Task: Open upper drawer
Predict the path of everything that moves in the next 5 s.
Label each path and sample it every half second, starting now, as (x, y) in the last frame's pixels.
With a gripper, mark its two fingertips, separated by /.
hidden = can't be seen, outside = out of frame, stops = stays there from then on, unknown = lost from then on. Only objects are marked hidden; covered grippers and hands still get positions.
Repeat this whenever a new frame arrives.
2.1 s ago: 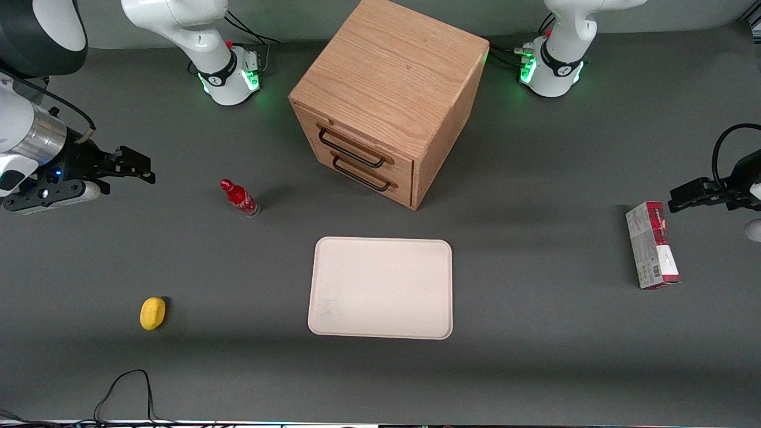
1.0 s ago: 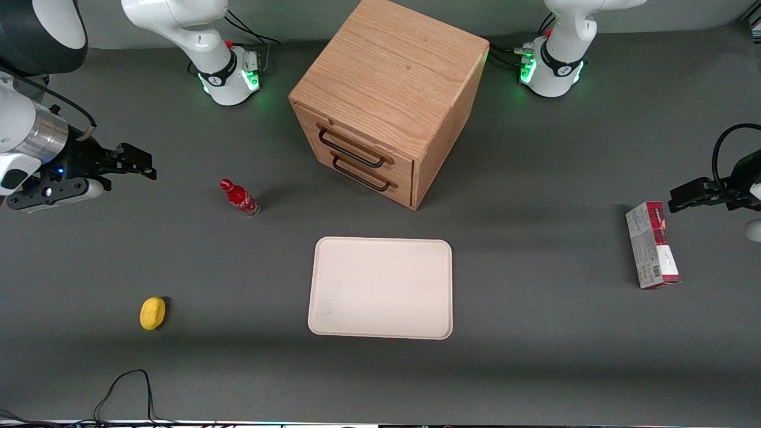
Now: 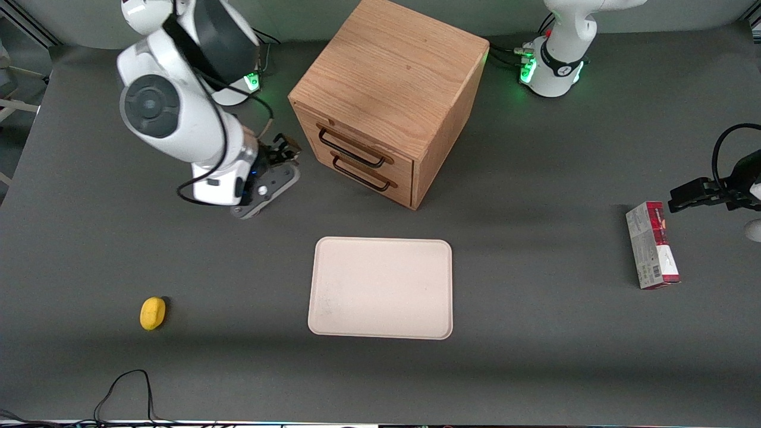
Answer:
wooden upper drawer with black handle: (378, 100) (378, 100) (378, 100) (378, 100) (378, 100) (378, 100) (374, 105) (367, 118) (360, 129) (354, 139) (349, 148)
gripper: (260, 189)/(293, 163) (306, 181)/(334, 152) (318, 182)/(343, 153) (325, 180)/(349, 150) (328, 180)/(351, 150) (329, 182)/(351, 153) (325, 190)/(347, 161) (319, 207)/(342, 178) (312, 216)/(336, 187) (303, 225)/(329, 197) (295, 234)/(321, 207)

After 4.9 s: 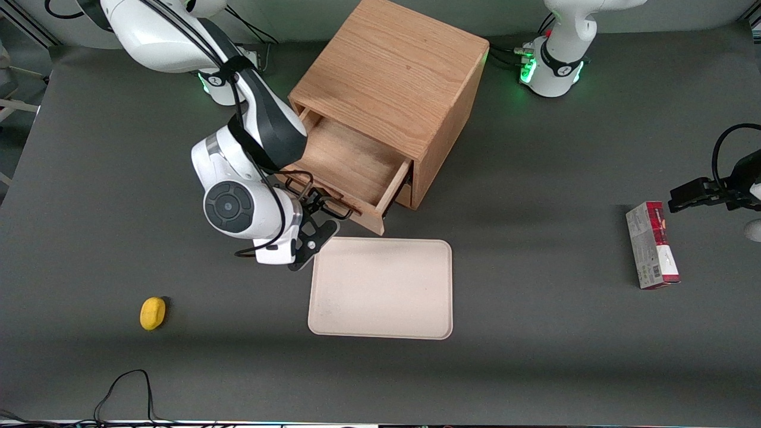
wooden upper drawer with black handle: (350, 146) (345, 154) (339, 164) (332, 174) (328, 182) (325, 186) stops
gripper: (297, 233)/(323, 205) (288, 240)/(314, 213) (284, 251)/(311, 225) (276, 261)/(304, 235) (264, 271)/(293, 245) (261, 275)/(289, 249) (260, 277)/(288, 251) (254, 273)/(283, 247) (225, 257)/(255, 228) (158, 222)/(194, 199) (134, 186)/(172, 176)

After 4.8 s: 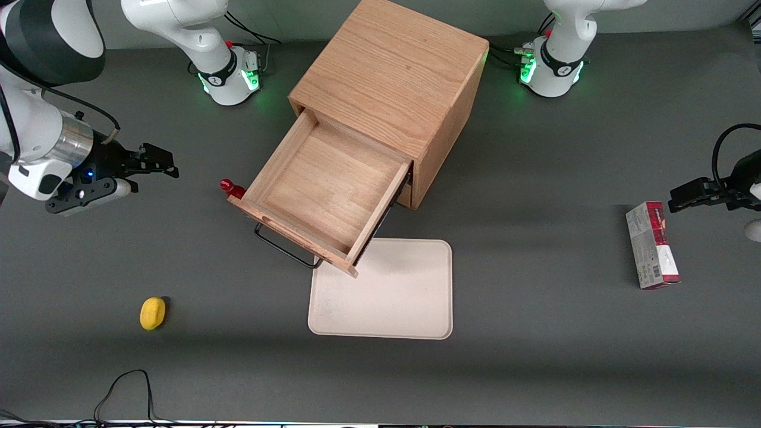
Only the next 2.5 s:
gripper: (138, 188)/(176, 175) (123, 184)/(162, 178) (118, 176)/(159, 170) (118, 174)/(159, 167) (115, 188)/(158, 180) (108, 191)/(151, 184)

